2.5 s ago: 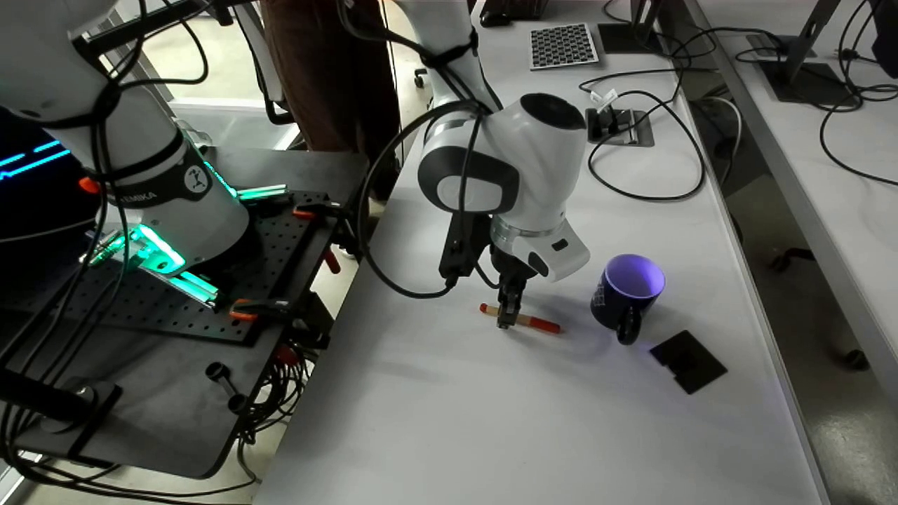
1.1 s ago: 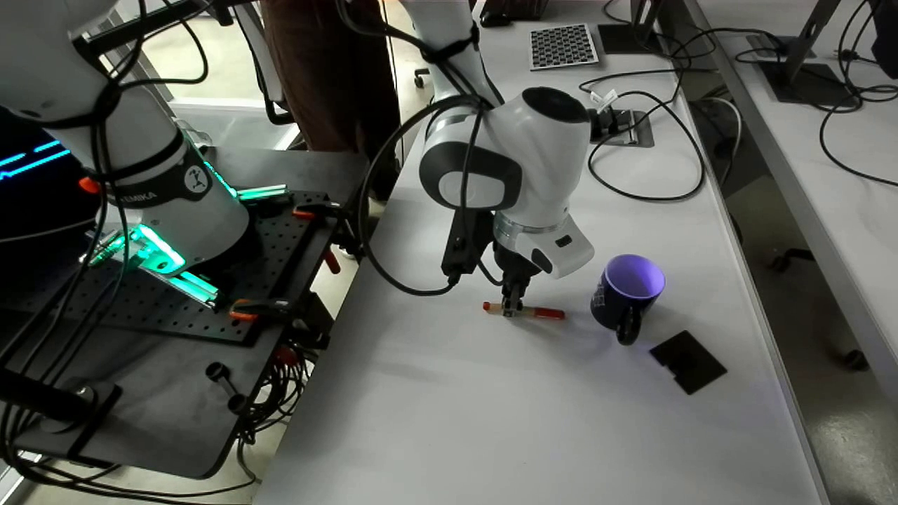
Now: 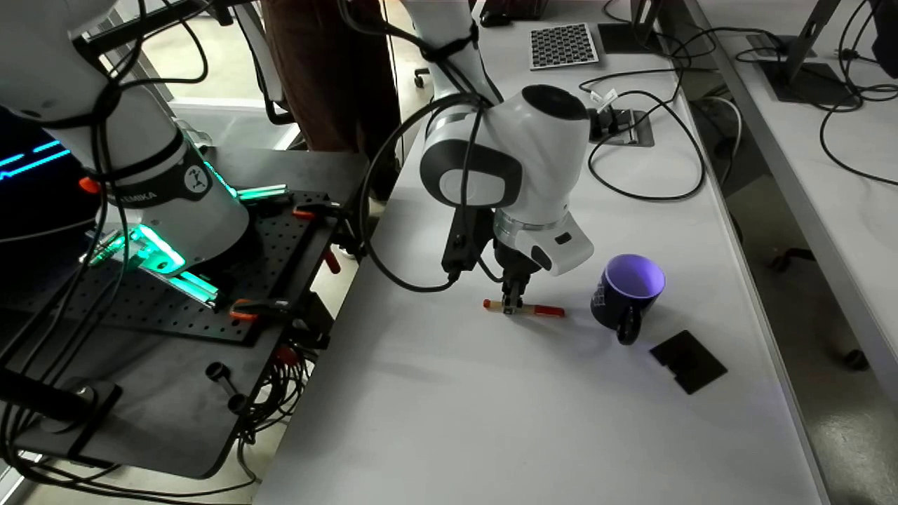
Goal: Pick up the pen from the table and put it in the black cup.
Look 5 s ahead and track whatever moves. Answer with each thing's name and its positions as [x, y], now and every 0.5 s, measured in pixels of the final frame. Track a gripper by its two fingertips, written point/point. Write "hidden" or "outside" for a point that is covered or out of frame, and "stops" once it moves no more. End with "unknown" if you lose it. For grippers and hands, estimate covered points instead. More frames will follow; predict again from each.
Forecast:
orange-capped pen: [525, 309] [525, 309] [525, 309] [525, 309] [533, 307] [535, 300] [536, 293] [540, 284] [581, 258] [617, 233] [634, 217]
gripper: [507, 312]/[508, 306] [507, 312]/[508, 306] [507, 312]/[508, 306] [507, 312]/[508, 306] [515, 312]/[516, 306] [515, 300]/[516, 293] [514, 295]/[515, 289] [520, 291]/[522, 285] [561, 273]/[561, 266] [600, 242]/[599, 236] [611, 233]/[610, 226]

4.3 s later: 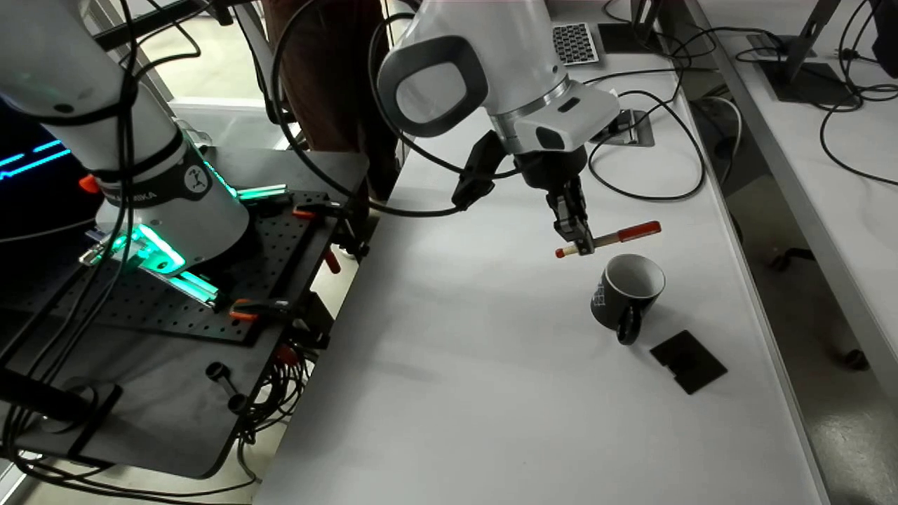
orange-capped pen: [609, 240] [633, 219] [634, 217] [607, 236] [616, 227] [629, 217] [641, 206] [664, 203] [686, 199] [749, 163] [772, 164]
gripper: [587, 253]/[587, 246] [611, 232]/[610, 226] [611, 232]/[610, 226] [583, 251]/[582, 244] [619, 235]/[618, 228] [625, 221]/[623, 215] [621, 224]/[618, 218] [623, 225]/[620, 219] [661, 220]/[658, 213] [722, 186]/[717, 180] [745, 185]/[741, 178]

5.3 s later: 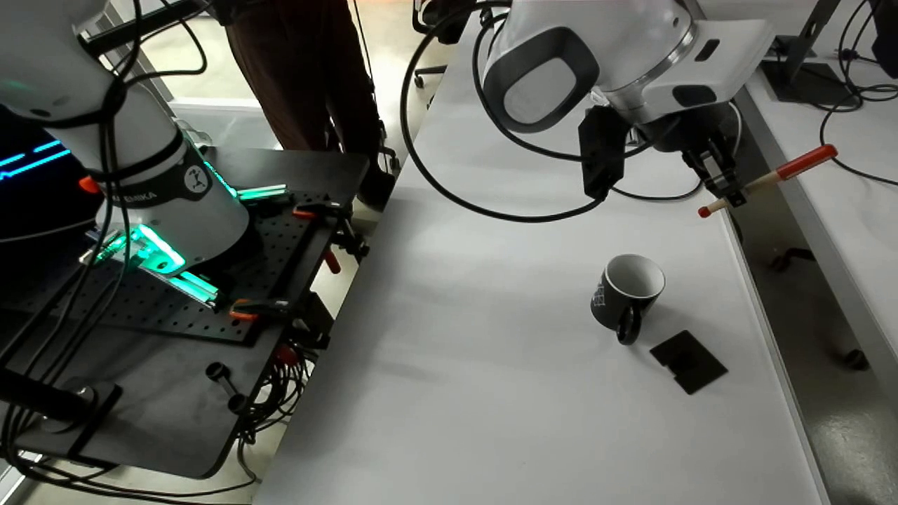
orange-capped pen: [769, 180] [764, 194] [757, 199] [738, 218] [716, 241] [706, 250] [701, 255] [697, 258] [694, 261] [684, 267] [669, 274]
gripper: [739, 203]/[735, 195] [734, 216]/[731, 209] [729, 218]/[726, 211] [717, 236]/[714, 228] [691, 257]/[690, 250] [675, 268]/[674, 260] [674, 269]/[673, 262] [673, 271]/[672, 263] [669, 275]/[669, 267] [662, 278]/[661, 271] [647, 284]/[646, 277]

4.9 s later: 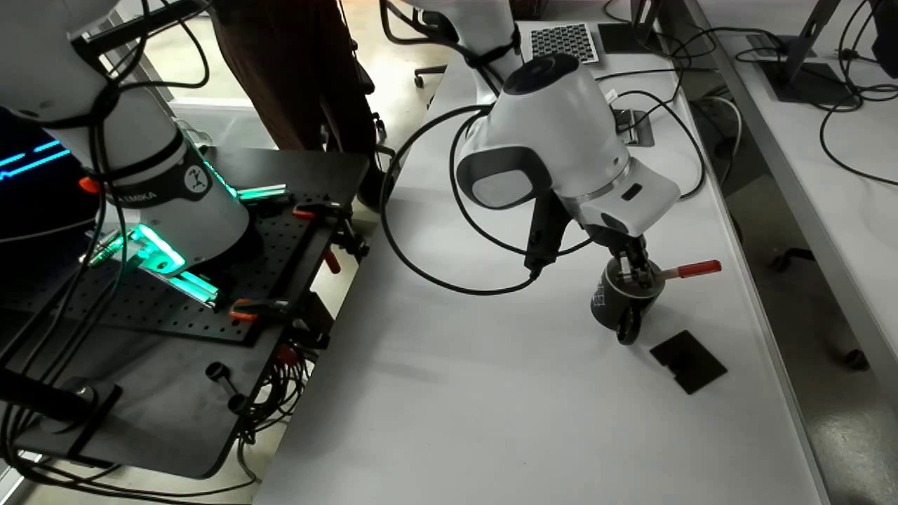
orange-capped pen: [669, 274] [669, 274] [662, 277] [654, 280] [645, 283] stops
gripper: [647, 284]/[646, 277] [647, 284]/[646, 277] [646, 285]/[646, 278] [645, 288]/[644, 279] [643, 295]/[641, 268] [640, 294]/[639, 266] [629, 287]/[629, 260] [623, 284]/[625, 256] [610, 279]/[613, 251] [574, 275]/[580, 248] [582, 256]/[589, 230]

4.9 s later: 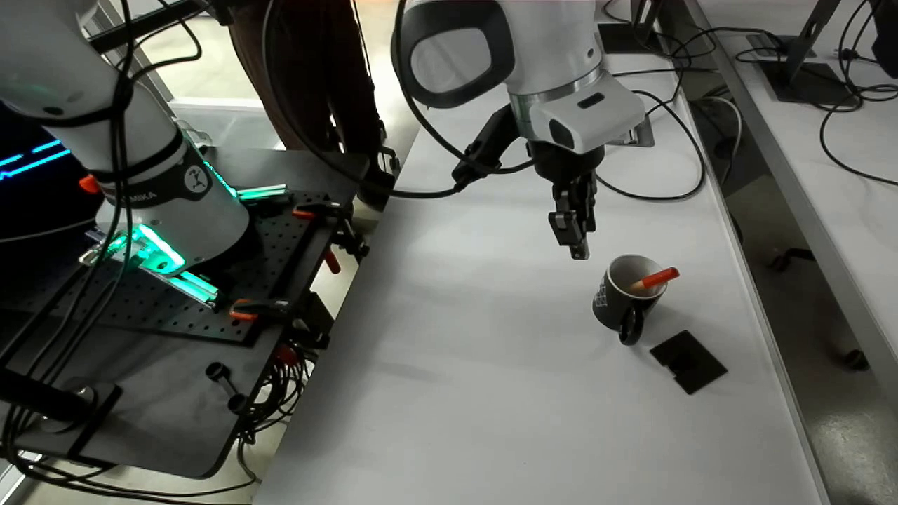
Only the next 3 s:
gripper: [582, 258]/[588, 232] [572, 248]/[578, 222] [555, 239]/[560, 214] stops

